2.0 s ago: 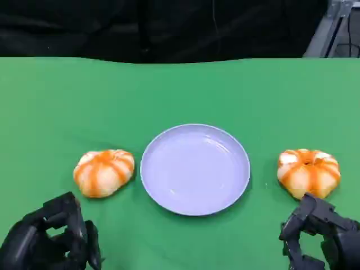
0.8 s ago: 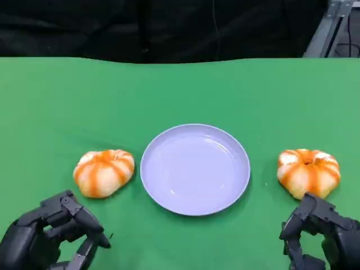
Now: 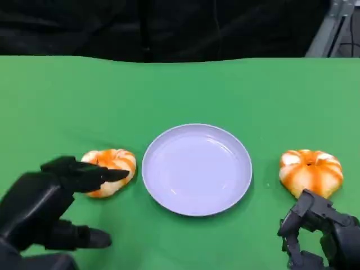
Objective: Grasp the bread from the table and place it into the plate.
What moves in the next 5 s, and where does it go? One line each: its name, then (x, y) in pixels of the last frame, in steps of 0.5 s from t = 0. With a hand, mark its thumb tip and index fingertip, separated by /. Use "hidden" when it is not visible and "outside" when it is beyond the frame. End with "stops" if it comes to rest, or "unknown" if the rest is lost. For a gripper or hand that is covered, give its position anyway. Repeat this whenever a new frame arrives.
orange-striped bread roll: (104, 173) (104, 173) (104, 173) (104, 173) (105, 172) (105, 172) (106, 172) (109, 170) (123, 157) (138, 143) (154, 134)
left robot hand: (110, 241)/(129, 173) (104, 216)/(128, 156) (102, 202)/(118, 151) (102, 198)/(116, 152) (102, 197)/(115, 155) (102, 196)/(114, 156) (106, 197)/(116, 156) (115, 198)/(118, 157) (126, 183)/(130, 144) (137, 168)/(143, 132) (150, 157)/(159, 123)

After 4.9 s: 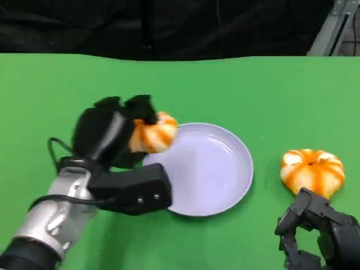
orange-striped bread roll: (150, 133) (174, 140) (200, 149) (212, 155) (213, 156) (214, 164) (218, 164) (220, 166) (222, 178) stops
left robot hand: (145, 156)/(154, 121) (169, 163)/(179, 129) (195, 170)/(206, 137) (206, 175)/(217, 143) (207, 177)/(218, 145) (206, 185)/(223, 154) (208, 190)/(229, 152) (216, 192)/(232, 145) (221, 191)/(233, 144) (222, 191)/(232, 144) (220, 190)/(230, 142)
right robot hand: (284, 234)/(276, 233) (283, 235)/(275, 234) (281, 235)/(272, 234) (279, 235)/(270, 233) stops

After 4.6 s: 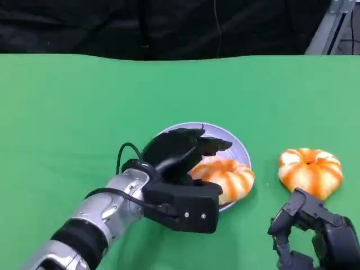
left robot hand: (222, 191)/(232, 144) (219, 190)/(230, 141) (216, 189)/(227, 138) (214, 188)/(226, 135) (208, 187)/(220, 135) (191, 184)/(205, 134) (155, 183)/(174, 148) (107, 202)/(115, 189) (89, 227)/(78, 222) (87, 230)/(75, 225) (86, 231)/(74, 226)

